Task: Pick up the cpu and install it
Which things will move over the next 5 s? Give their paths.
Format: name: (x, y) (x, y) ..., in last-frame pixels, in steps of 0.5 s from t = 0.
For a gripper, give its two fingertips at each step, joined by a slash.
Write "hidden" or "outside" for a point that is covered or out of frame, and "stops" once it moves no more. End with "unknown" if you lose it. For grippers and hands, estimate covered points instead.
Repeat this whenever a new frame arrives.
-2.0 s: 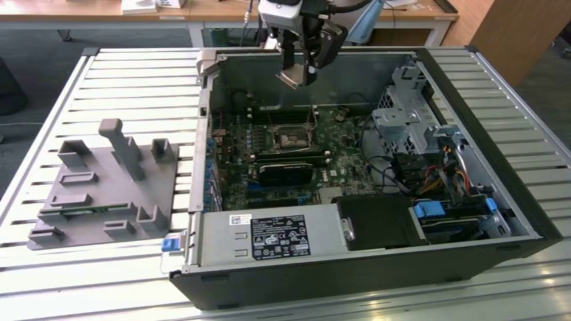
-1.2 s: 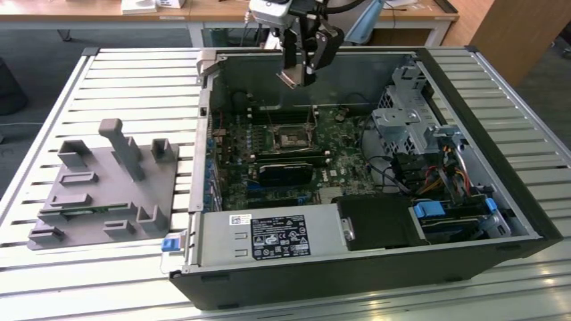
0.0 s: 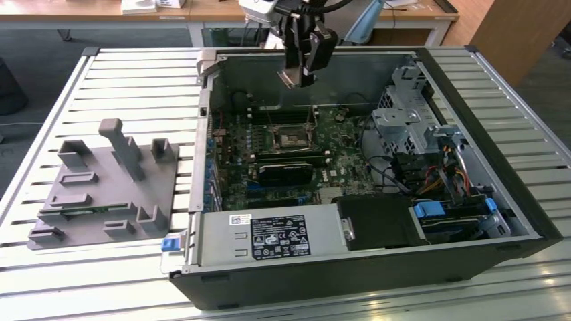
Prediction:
square silver CPU: (297, 77) (297, 77) (297, 78) (297, 79) (297, 80) (297, 82) (297, 85) (296, 89) (296, 93) (295, 95) (295, 98)
gripper: (304, 100)/(292, 84) (303, 101)/(292, 84) (303, 101)/(293, 84) (302, 102)/(294, 85) (300, 105)/(295, 87) (299, 106)/(294, 89) (298, 109)/(294, 92) (297, 113)/(293, 95) (297, 116)/(293, 99) stops

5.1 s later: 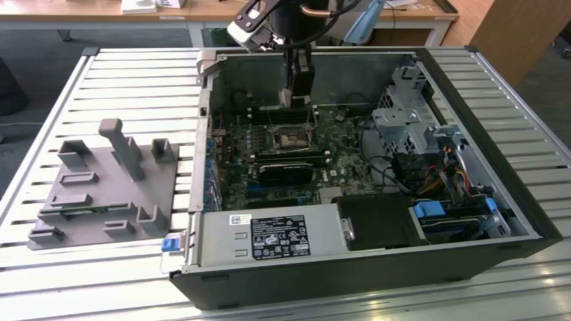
square silver CPU: (294, 98) (294, 100) (294, 102) (294, 103) (294, 104) (294, 104) (294, 105) (294, 105) (294, 107) (293, 110) (293, 112)
gripper: (296, 121)/(292, 104) (296, 123)/(292, 106) (296, 125)/(292, 108) (296, 126)/(292, 109) (296, 127)/(292, 109) (296, 127)/(292, 110) (296, 128)/(292, 110) (296, 128)/(292, 111) (295, 130)/(291, 113) (294, 133)/(291, 116) (295, 135)/(291, 117)

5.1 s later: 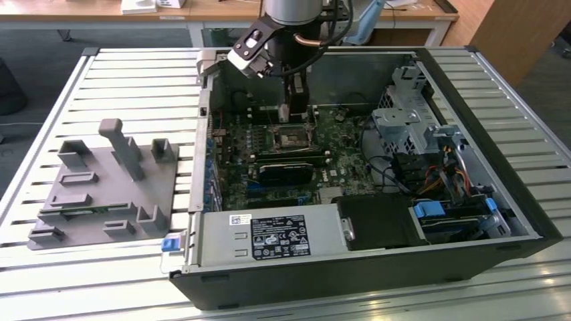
square silver CPU: (293, 112) (292, 115) (292, 118) (291, 119) (290, 120) (290, 121) (289, 122) (289, 124) (289, 125) stops
gripper: (295, 135)/(291, 118) (294, 138)/(291, 121) (294, 140)/(290, 124) (292, 142)/(288, 125) (291, 142)/(288, 125) (291, 142)/(287, 126) (290, 144)/(287, 127) (290, 145)/(287, 129) stops

